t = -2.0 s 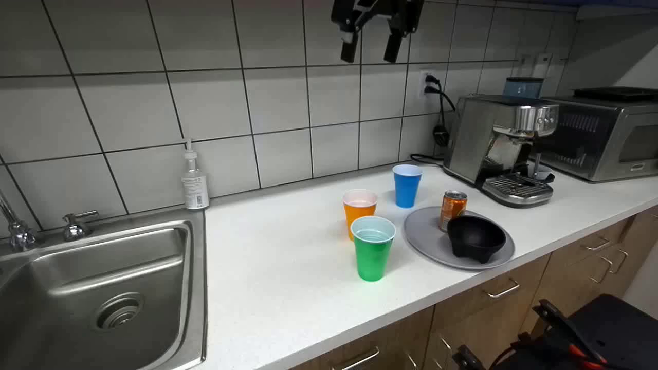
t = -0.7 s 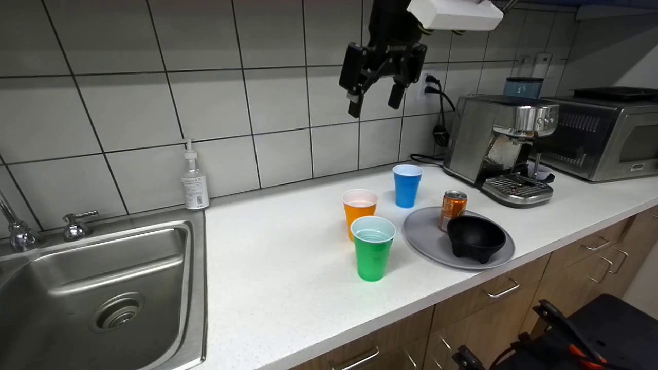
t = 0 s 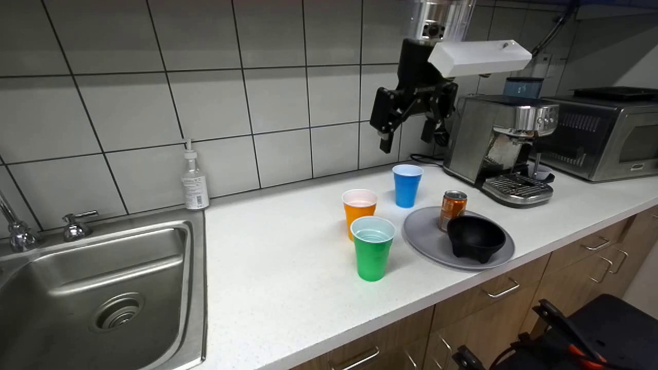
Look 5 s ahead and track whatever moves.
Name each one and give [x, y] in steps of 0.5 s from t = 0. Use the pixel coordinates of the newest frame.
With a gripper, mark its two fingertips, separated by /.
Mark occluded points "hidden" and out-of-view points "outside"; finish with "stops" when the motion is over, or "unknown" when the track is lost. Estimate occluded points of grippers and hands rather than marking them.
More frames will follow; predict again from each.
gripper: [424, 140]/[388, 151] [443, 163]/[405, 173] [453, 183]/[414, 191] [461, 202]/[421, 208] [465, 211]/[426, 216] [464, 221]/[427, 225] [465, 232]/[428, 236] [468, 236]/[430, 239] [465, 236]/[427, 237] [463, 234]/[425, 234] [459, 235]/[428, 235]

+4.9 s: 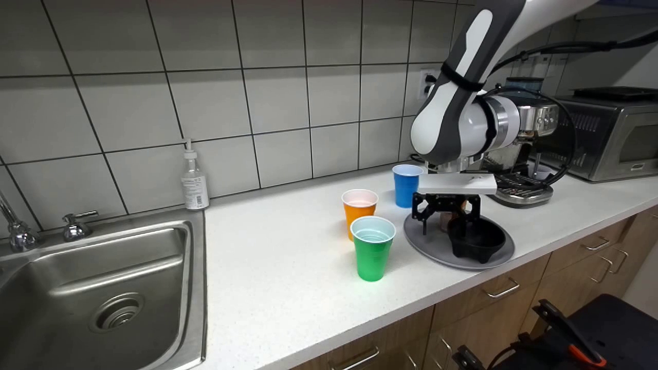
black footed bowl: [476, 238] [473, 238] [474, 234] [477, 232] [495, 229] [513, 226] [531, 222] [545, 216] stops
gripper: [461, 234]/[426, 234] [449, 234]/[436, 234] [447, 228]/[444, 228] [449, 226]/[446, 226] [456, 222]/[453, 222] [477, 219]/[474, 219] [502, 215]/[498, 215] [514, 206]/[511, 206] [519, 202]/[516, 202] stops

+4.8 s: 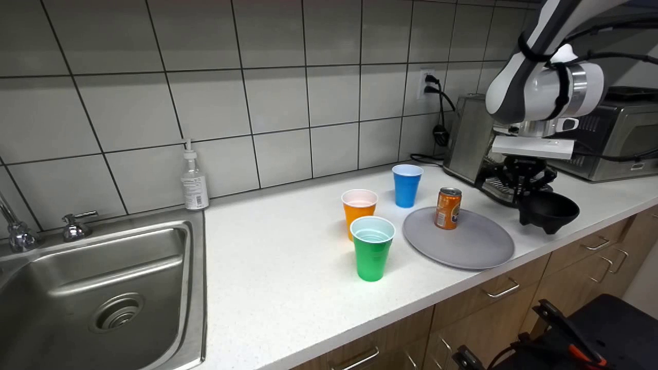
black footed bowl: [548, 212] [546, 212] [543, 213] [537, 214] [534, 216] stops
gripper: [520, 203]/[517, 202] [522, 204]/[519, 203] [518, 204]/[515, 203] [513, 206]/[510, 205] [515, 206]/[498, 204] [516, 194]/[481, 189] [503, 178]/[467, 175] [487, 175]/[452, 172] [475, 182]/[439, 180] [471, 189]/[436, 188] [474, 199]/[439, 198]

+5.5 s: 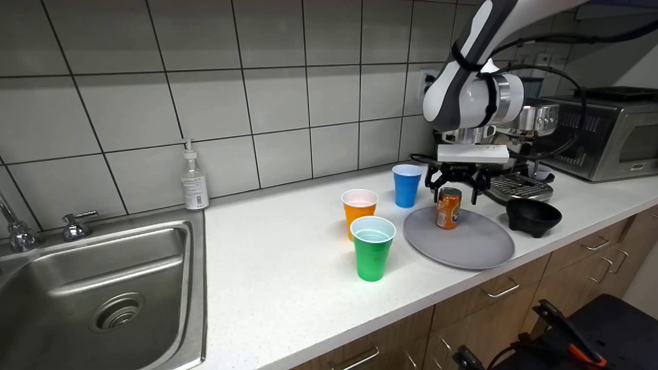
orange soda can: [448, 209] [449, 209] [449, 208] [448, 200] [452, 188] [457, 183] stops
gripper: [472, 203]/[438, 202] [463, 205]/[440, 204] [462, 205]/[440, 204] [462, 196]/[439, 196] [465, 184]/[443, 183] [471, 179]/[449, 176] [475, 179]/[454, 177] [473, 182]/[452, 180] [475, 177]/[446, 174] [471, 168]/[441, 165] [464, 162]/[433, 159]

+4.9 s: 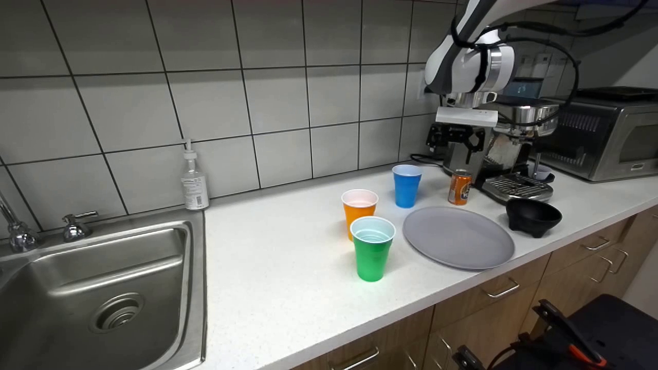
blue plastic cup: [406, 186] [406, 186] [406, 186] [406, 186] [406, 186] [407, 185] [409, 185] [411, 179] [423, 180] [443, 190] [465, 198]
gripper: [466, 163]/[436, 160] [453, 166]/[422, 163] [441, 170]/[410, 168] [442, 177]/[412, 175] [439, 181]/[411, 179] [429, 184]/[418, 183] [422, 181]/[422, 181] [424, 174]/[423, 174] [436, 174]/[435, 174] [459, 185]/[458, 185] [483, 195]/[482, 194]

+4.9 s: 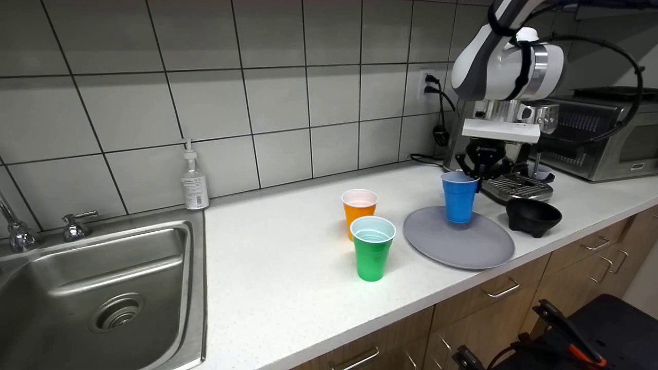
blue plastic cup: [460, 196] [477, 203] [480, 203] [483, 207] stops
gripper: [477, 192]/[476, 192] [496, 199]/[495, 199] [499, 199]/[497, 199] [505, 200]/[490, 197] [518, 197]/[481, 190] [527, 188]/[486, 181] [519, 178]/[477, 171] [482, 172]/[442, 167] [459, 172]/[419, 167] [452, 170]/[414, 166] [435, 173]/[400, 173]

